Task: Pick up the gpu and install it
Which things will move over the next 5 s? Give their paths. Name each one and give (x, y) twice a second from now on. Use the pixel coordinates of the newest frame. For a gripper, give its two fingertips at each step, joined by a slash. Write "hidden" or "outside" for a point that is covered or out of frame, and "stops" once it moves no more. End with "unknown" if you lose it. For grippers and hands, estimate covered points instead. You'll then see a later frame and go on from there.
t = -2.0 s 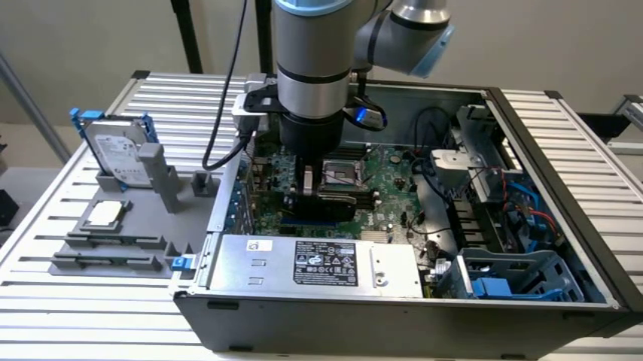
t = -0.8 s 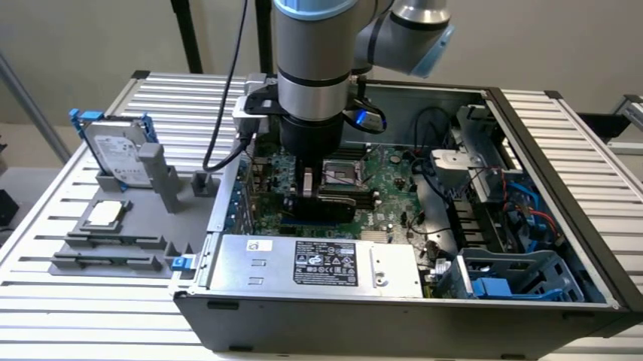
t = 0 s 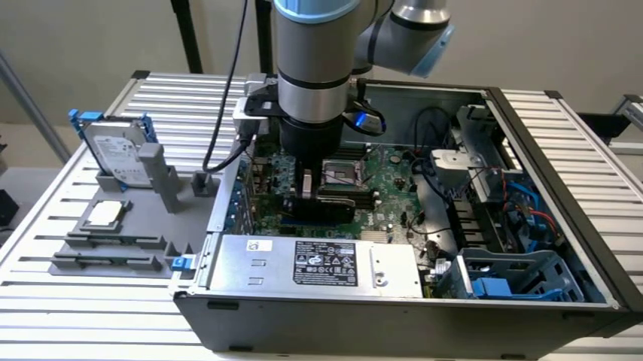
black robot gripper: (305, 208)/(305, 203) (305, 208)/(305, 203) (305, 209)/(305, 204) (305, 209)/(305, 204) (305, 209)/(305, 204) (305, 211)/(306, 201) (305, 211)/(306, 198) (305, 207)/(306, 196) (305, 202)/(306, 193) stops

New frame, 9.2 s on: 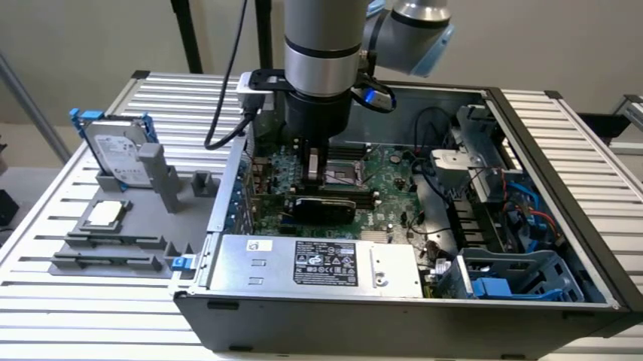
black robot gripper: (311, 193)/(311, 189) (311, 190)/(311, 186) (311, 188)/(311, 183) (311, 185)/(311, 181) (311, 183)/(311, 178) (310, 179)/(310, 175) (308, 175)/(309, 171) (306, 171)/(308, 168) (304, 167)/(307, 164) (302, 157)/(306, 155) (300, 146)/(304, 145)

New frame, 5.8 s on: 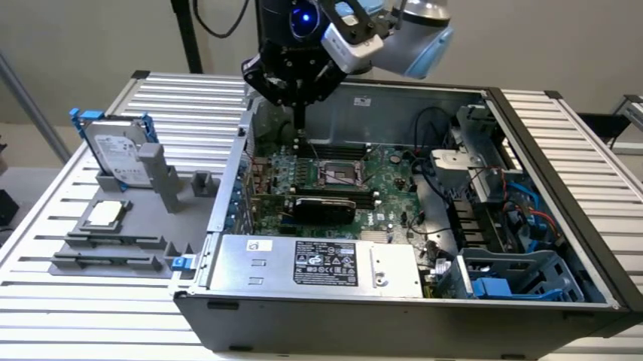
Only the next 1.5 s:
black robot gripper: (297, 128)/(301, 129) (296, 122)/(300, 123) (294, 116)/(299, 117) (293, 112)/(298, 113)

